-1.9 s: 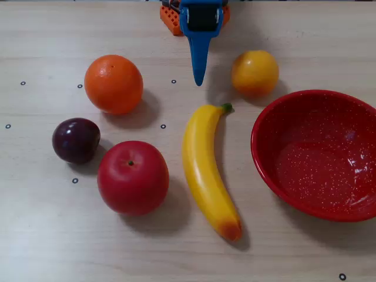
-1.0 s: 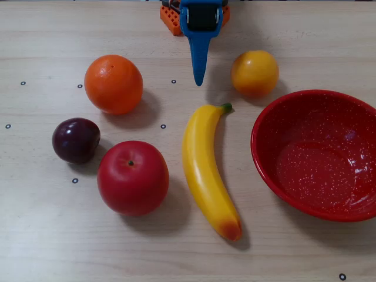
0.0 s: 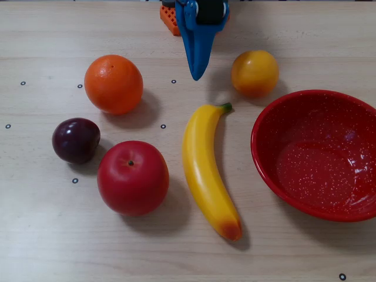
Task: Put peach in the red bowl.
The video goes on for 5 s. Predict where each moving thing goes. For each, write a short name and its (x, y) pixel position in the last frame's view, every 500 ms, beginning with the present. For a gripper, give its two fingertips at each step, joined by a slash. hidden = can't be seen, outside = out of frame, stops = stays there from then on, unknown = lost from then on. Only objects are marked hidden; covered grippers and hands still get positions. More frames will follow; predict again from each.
blue robot gripper: (195, 79)/(197, 79) (193, 72)/(196, 72) (193, 60)/(198, 59) (202, 49)/(228, 52) (211, 39)/(257, 45) (219, 37)/(273, 45) (226, 42)/(280, 49) (230, 46)/(285, 53) (232, 55)/(286, 63) (230, 59)/(285, 67) (233, 67)/(288, 74)

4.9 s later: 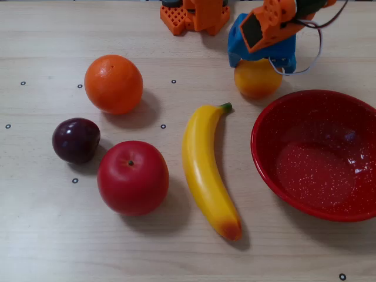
yellow peach: (258, 75) (260, 75) (256, 75) (254, 76) (251, 76) (251, 67) (247, 51) (260, 51) (283, 67) (313, 94) (328, 122)
blue robot gripper: (233, 66)/(288, 74) (234, 70)/(288, 75) (231, 70)/(285, 75) (229, 71)/(282, 76) (226, 70)/(280, 76) (225, 62)/(281, 66) (219, 49)/(278, 53) (228, 53)/(294, 55) (249, 70)/(321, 73) (277, 96)/(354, 101) (294, 120)/(369, 133)

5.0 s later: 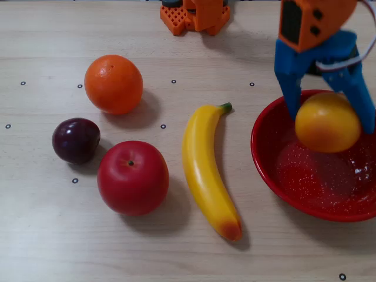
yellow peach: (328, 122) (331, 133) (334, 145) (335, 162) (335, 177) stops
blue robot gripper: (294, 120)/(369, 133) (298, 130)/(371, 144) (301, 140)/(373, 155) (302, 145)/(375, 161) (300, 135)/(362, 147) (297, 113)/(329, 118) (284, 88)/(291, 88) (227, 51)/(231, 51) (194, 25)/(197, 25) (184, 27)/(187, 27) (183, 62)/(186, 62)

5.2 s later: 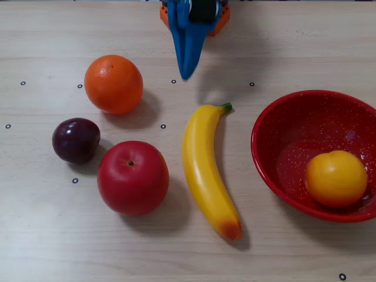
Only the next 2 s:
blue robot gripper: (184, 79)/(186, 79) (195, 86)/(196, 86) stops

